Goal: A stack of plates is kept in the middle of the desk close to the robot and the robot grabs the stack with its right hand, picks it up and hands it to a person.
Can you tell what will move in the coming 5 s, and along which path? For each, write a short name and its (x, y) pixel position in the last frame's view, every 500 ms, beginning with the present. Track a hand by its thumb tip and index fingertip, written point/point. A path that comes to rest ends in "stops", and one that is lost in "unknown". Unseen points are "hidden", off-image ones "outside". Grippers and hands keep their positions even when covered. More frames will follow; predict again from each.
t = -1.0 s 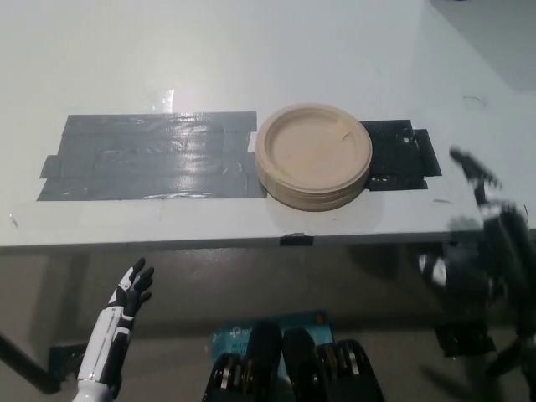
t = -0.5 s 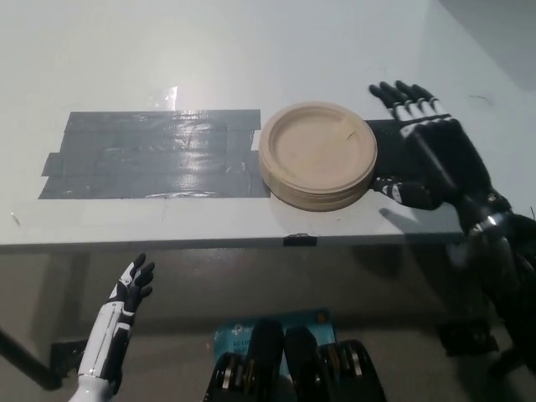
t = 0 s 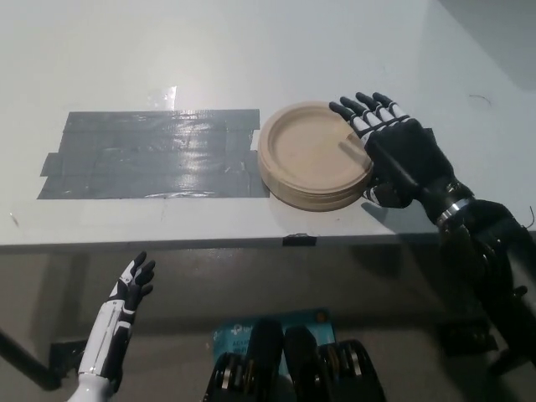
stack of beige plates: (316, 157) (316, 157) (316, 157) (316, 157) (306, 152) (301, 126) (312, 125) (317, 67) (314, 52) (303, 60) (286, 35)
left robot hand: (153, 263)/(144, 254) (157, 259)/(148, 250) (161, 260)/(152, 250) (162, 260)/(152, 250) (162, 258)/(152, 249) (162, 255)/(154, 245) (163, 249)/(155, 239) stops
right robot hand: (363, 193)/(331, 106) (361, 203)/(324, 121) (359, 212)/(323, 141) (350, 206)/(317, 149) (336, 201)/(307, 156) (316, 175)/(298, 145) (311, 176)/(301, 142) (315, 130)/(312, 88) (313, 115)/(310, 71) (300, 120)/(295, 78) (280, 106)/(272, 56)
human hand: outside outside outside outside outside outside outside outside outside (305, 15)/(284, 18) (286, 3)/(268, 7)

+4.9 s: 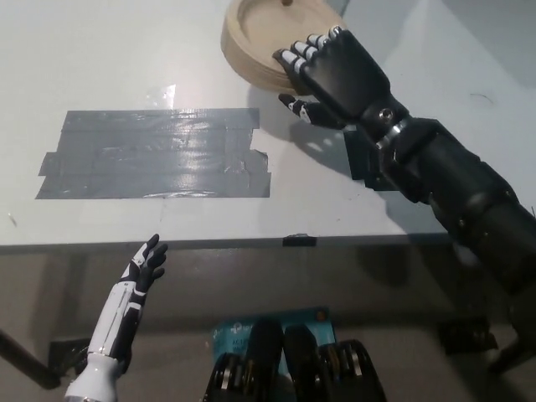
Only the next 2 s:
left robot hand: (165, 246)/(157, 236) (166, 247)/(157, 237) (167, 248)/(158, 238) (167, 263)/(159, 253) (165, 291)/(157, 280)
right robot hand: (280, 97)/(275, 55) (283, 139)/(263, 57) (314, 178)/(309, 83) (360, 307)/(385, 200) (369, 385)/(406, 286)

